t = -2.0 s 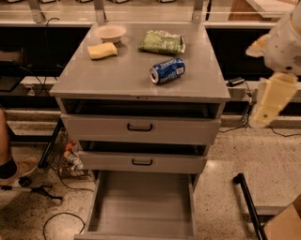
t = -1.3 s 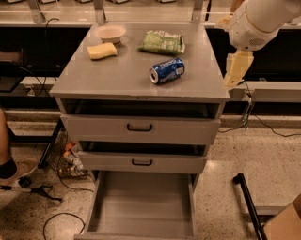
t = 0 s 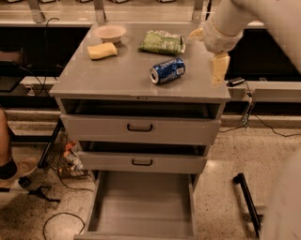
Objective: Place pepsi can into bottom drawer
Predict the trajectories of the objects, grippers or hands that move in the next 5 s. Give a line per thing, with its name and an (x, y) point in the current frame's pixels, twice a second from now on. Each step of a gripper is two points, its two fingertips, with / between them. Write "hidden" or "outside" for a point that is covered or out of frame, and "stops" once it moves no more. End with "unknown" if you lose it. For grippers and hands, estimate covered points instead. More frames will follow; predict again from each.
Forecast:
blue pepsi can: (167, 71) (167, 71) (167, 71) (167, 71) (168, 72) (169, 73) (177, 68) (188, 71) (192, 77) (187, 92) (174, 123)
robot gripper with yellow fingers: (215, 85)/(190, 36) (207, 84)/(179, 36) (198, 82)/(169, 36) (190, 82)/(160, 38) (181, 83)/(159, 52) (174, 84)/(162, 64) (182, 79)/(170, 60) (191, 84)/(181, 62) (194, 90)/(185, 67) (190, 105)/(180, 81) (176, 138)/(169, 114)

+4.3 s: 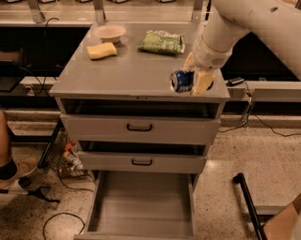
blue pepsi can: (191, 81) (178, 112) (166, 133) (157, 147) (152, 158) (146, 175) (144, 180) (142, 191) (140, 202) (140, 209) (140, 211)
robot gripper with yellow fingers: (195, 95)/(184, 70) (181, 127)/(173, 103) (168, 148)/(161, 123) (158, 161)/(152, 137) (153, 172)/(148, 149) (146, 187)/(143, 165) (143, 192)/(142, 171) (141, 202)/(140, 182) (138, 213)/(139, 193) (138, 220)/(140, 200) (136, 222)/(139, 204)

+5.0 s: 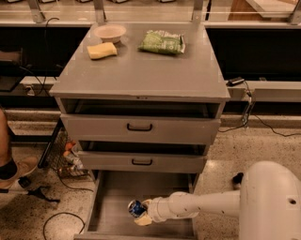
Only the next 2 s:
blue pepsi can: (140, 211) (136, 212) (133, 212) (129, 213) (123, 219)
robot gripper with yellow fingers: (136, 222)/(139, 204) (132, 222)/(136, 204) (128, 222)/(133, 205) (127, 223)/(135, 201) (128, 229)/(144, 192)

